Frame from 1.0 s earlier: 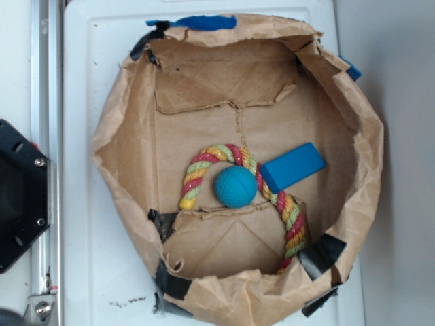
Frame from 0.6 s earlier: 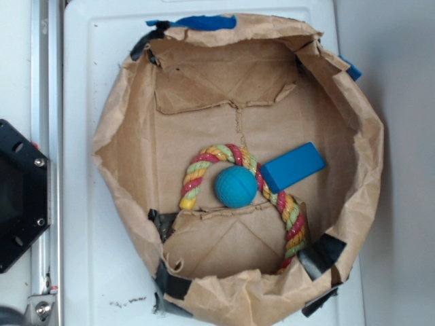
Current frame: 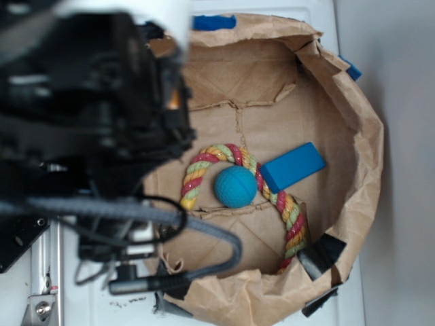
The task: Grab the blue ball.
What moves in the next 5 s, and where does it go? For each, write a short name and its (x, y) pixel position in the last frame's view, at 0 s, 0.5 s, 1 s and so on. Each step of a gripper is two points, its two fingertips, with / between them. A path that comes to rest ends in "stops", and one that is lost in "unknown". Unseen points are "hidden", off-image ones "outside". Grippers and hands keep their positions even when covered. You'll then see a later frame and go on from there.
robot's right gripper: (126, 119)/(134, 222) (174, 133)/(180, 224) (174, 133)/(180, 224) (203, 144)/(212, 226) (219, 143)/(225, 216) (209, 159)/(208, 230) (255, 138)/(261, 202) (268, 131)/(276, 195) (243, 145)/(248, 211) (242, 159)/(250, 224) (248, 162)/(257, 226)

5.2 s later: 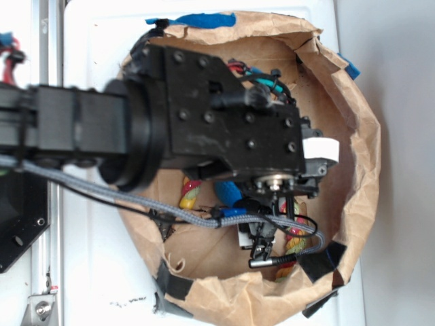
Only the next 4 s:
robot's right gripper: (248, 162)/(257, 225) (250, 160)/(259, 223) (240, 161)/(246, 222) (236, 166)/(240, 227) (238, 175)/(243, 234) (240, 186)/(243, 228) (241, 187)/(245, 223) (228, 148)/(240, 190) (222, 126)/(236, 175)

